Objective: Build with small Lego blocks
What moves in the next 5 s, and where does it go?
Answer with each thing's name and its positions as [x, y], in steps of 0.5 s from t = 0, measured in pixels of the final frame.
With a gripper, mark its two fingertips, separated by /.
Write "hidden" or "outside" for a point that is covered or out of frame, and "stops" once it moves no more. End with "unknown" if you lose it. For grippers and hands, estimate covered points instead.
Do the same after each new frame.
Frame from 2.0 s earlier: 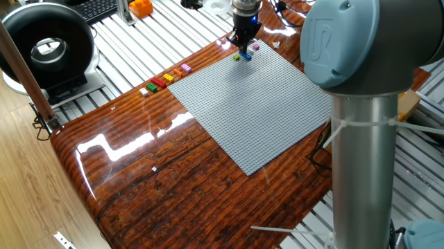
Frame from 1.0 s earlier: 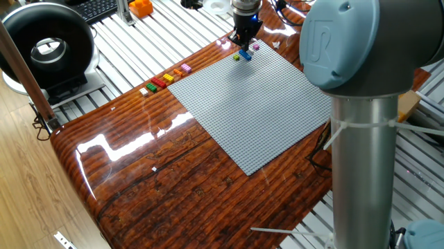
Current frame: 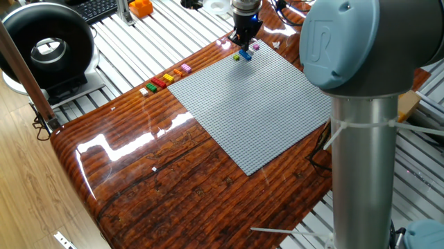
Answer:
blue Lego brick: [245, 55] [245, 55] [245, 55] [245, 55] [238, 58] stops
gripper: [245, 52]/[245, 52] [243, 53]/[243, 52] [240, 54]/[240, 54] [237, 55]/[237, 54] [235, 55]/[235, 55] [224, 54]/[230, 51] [205, 54]/[212, 51] [189, 55]/[197, 52] [180, 57]/[188, 53] [177, 60]/[185, 56] [176, 64]/[184, 61]

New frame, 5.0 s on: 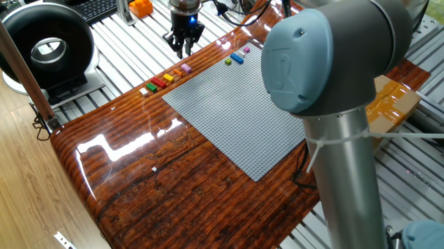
long pink Lego brick: [186, 68] [186, 68] [187, 68] [187, 68] [187, 68] [190, 66] [200, 63] [205, 61] [205, 61] [205, 61] [222, 64]
gripper: [179, 57]/[188, 54] [177, 61]/[185, 57] [176, 65]/[184, 61] [179, 66]/[187, 63] [180, 66]/[187, 63] [180, 67]/[187, 65] [185, 67]/[186, 66] [188, 65]/[188, 65] [199, 60]/[200, 60] [215, 56]/[216, 56] [225, 59]/[226, 59]

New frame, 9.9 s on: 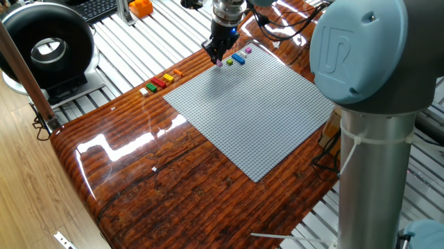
long pink Lego brick: [219, 63] [219, 65] [220, 67] [222, 68] [223, 68] [223, 68] [223, 68] [225, 70] stops
gripper: [218, 63]/[218, 63] [218, 64]/[219, 64] [219, 66]/[219, 66] [218, 66]/[218, 66] [218, 66]/[219, 66] [220, 67]/[220, 67] [223, 68]/[223, 68] [222, 68]/[223, 68] [222, 68]/[222, 68] [222, 67]/[222, 67] [223, 69]/[228, 67]

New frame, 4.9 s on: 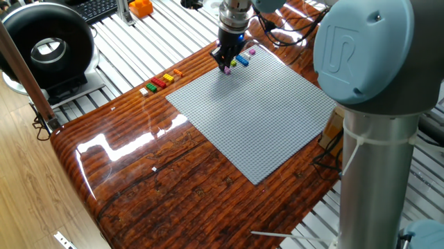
gripper: [221, 71]/[228, 66] [222, 70]/[230, 65] [222, 67]/[227, 65] [224, 66]/[225, 66] [226, 68]/[226, 68] [227, 70]/[227, 70] [229, 69]/[230, 69] [229, 64]/[229, 64] [229, 50]/[229, 50] [227, 44]/[227, 44] [227, 45]/[227, 45]

